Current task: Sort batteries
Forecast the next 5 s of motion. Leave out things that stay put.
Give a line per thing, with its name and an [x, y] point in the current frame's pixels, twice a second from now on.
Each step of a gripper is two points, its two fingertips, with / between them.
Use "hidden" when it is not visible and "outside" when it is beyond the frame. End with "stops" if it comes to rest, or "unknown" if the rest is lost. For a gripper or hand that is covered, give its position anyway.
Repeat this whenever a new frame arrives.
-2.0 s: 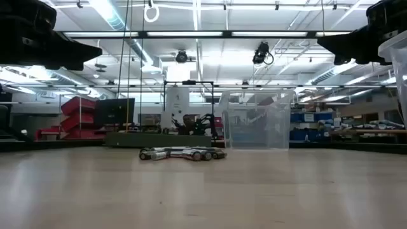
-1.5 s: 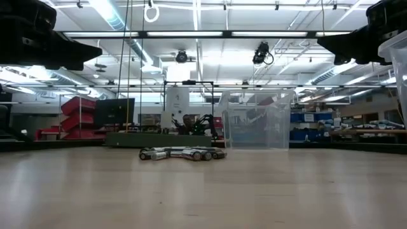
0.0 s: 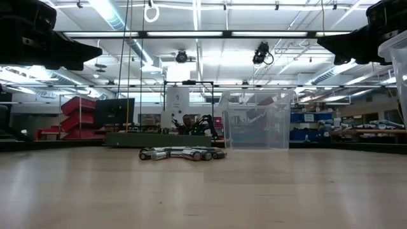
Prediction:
robot's left gripper: [101, 52]/[101, 52] [101, 52]/[101, 52] [98, 23]/[98, 23] [94, 1]/[94, 1] [103, 16]/[103, 16] [130, 50]/[130, 50] [140, 59]/[140, 59] [152, 71]/[152, 71] [147, 115]/[147, 115] [156, 127]/[156, 127] [157, 128]/[157, 127]
robot's right gripper: [319, 42]/[319, 42] [319, 42]/[319, 42] [319, 42]/[319, 42] [320, 38]/[320, 39] [328, 10]/[328, 10] outside outside outside outside outside outside

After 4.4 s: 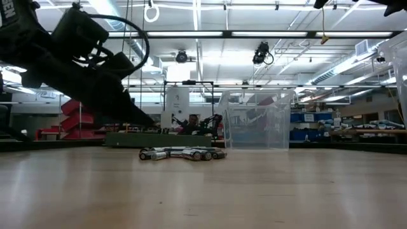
robot's left gripper: [154, 125]/[154, 125] [157, 128]/[157, 127] [155, 137]/[157, 137] [165, 141]/[167, 140] [169, 146]/[172, 146] [169, 146]/[171, 146] [169, 137]/[172, 137] [163, 144]/[166, 144] [162, 147]/[164, 148] [160, 149]/[163, 150] [158, 153]/[160, 154]

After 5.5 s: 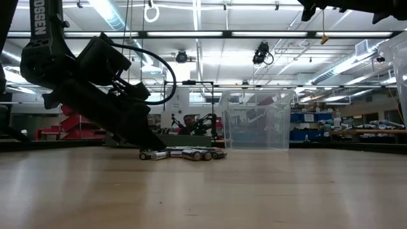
black and silver battery: [163, 151] [163, 151] [163, 151] [162, 151] [161, 151] [160, 151] [160, 151] [163, 139] [167, 126] [173, 108] [203, 51]
black and silver battery: [148, 151] [147, 151] [147, 151] [145, 151] [142, 151] [140, 151] stops
robot's left gripper: [158, 154]/[161, 154] [163, 150]/[164, 149] [160, 154]/[162, 154] [156, 158]/[159, 159] [156, 160]/[157, 161] [158, 158]/[158, 159] [161, 155]/[161, 155] [158, 149]/[159, 149] [164, 133]/[164, 133] [171, 105]/[172, 105] [203, 41]/[204, 40]

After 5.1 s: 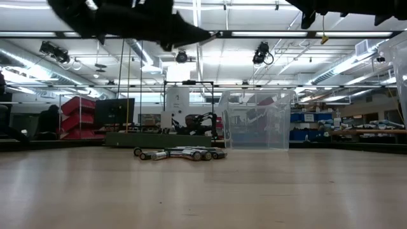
black and silver battery: [210, 38] [218, 32] [238, 60] [241, 76] [241, 76] [239, 80] [239, 80] [239, 81] [240, 84] [241, 84] [253, 108]
robot's left gripper: [210, 35]/[210, 35] [218, 33]/[219, 32] [238, 59]/[239, 58] [240, 73]/[241, 72] [240, 74]/[241, 73] [238, 78]/[239, 77] [238, 78]/[239, 78] [238, 78]/[239, 78] [239, 84]/[240, 83] [241, 81]/[242, 80] [239, 80]/[242, 80]
robot's right gripper: outside [284, 2]/[284, 2] outside [296, 2]/[296, 2] [296, 2]/[296, 2] [296, 2]/[296, 2] [296, 2]/[296, 2] [296, 2]/[296, 2] [295, 3]/[295, 3] stops

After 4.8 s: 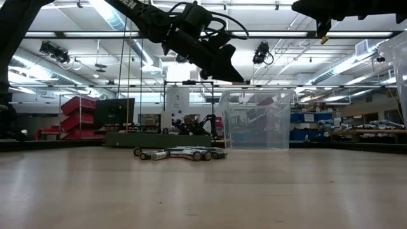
black and silver battery: [241, 83] [271, 145] [276, 146] [277, 147] stops
robot's left gripper: [239, 81]/[242, 80] [242, 76]/[245, 75] [245, 39]/[247, 37] [188, 43]/[189, 41] [143, 101]/[141, 99] [164, 105]/[164, 105] [171, 126]/[173, 126] [178, 140]/[181, 140] [178, 144]/[180, 144] [174, 148]/[177, 148] [171, 152]/[174, 153]
robot's right gripper: [293, 6]/[293, 6] [293, 7]/[293, 7] [293, 9]/[293, 9] [291, 14]/[291, 14] [285, 6]/[285, 7] [281, 6]/[281, 6] [277, 14]/[277, 14] stops

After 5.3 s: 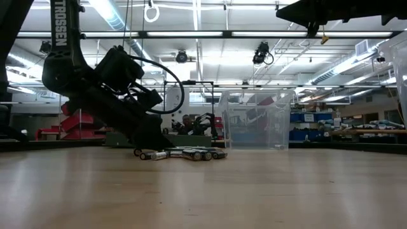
black and silver battery: [176, 149] [175, 149] [180, 127] [188, 70] [208, 50] [237, 73] [244, 106] [253, 147] [256, 147] stops
robot's left gripper: [171, 153]/[173, 154] [172, 152]/[173, 152] [178, 128]/[178, 128] [190, 68]/[191, 68] [219, 49]/[219, 49] [234, 73]/[234, 73] [235, 87]/[237, 87] [239, 80]/[241, 80] [243, 46]/[245, 46] [184, 48]/[183, 47] [149, 90]/[148, 87]
robot's right gripper: [277, 14]/[277, 14] [277, 14]/[277, 14] [277, 14]/[277, 15] [277, 14]/[277, 14] [277, 14]/[277, 15] [278, 21]/[277, 21] [278, 22]/[278, 22] [278, 27]/[278, 27] stops

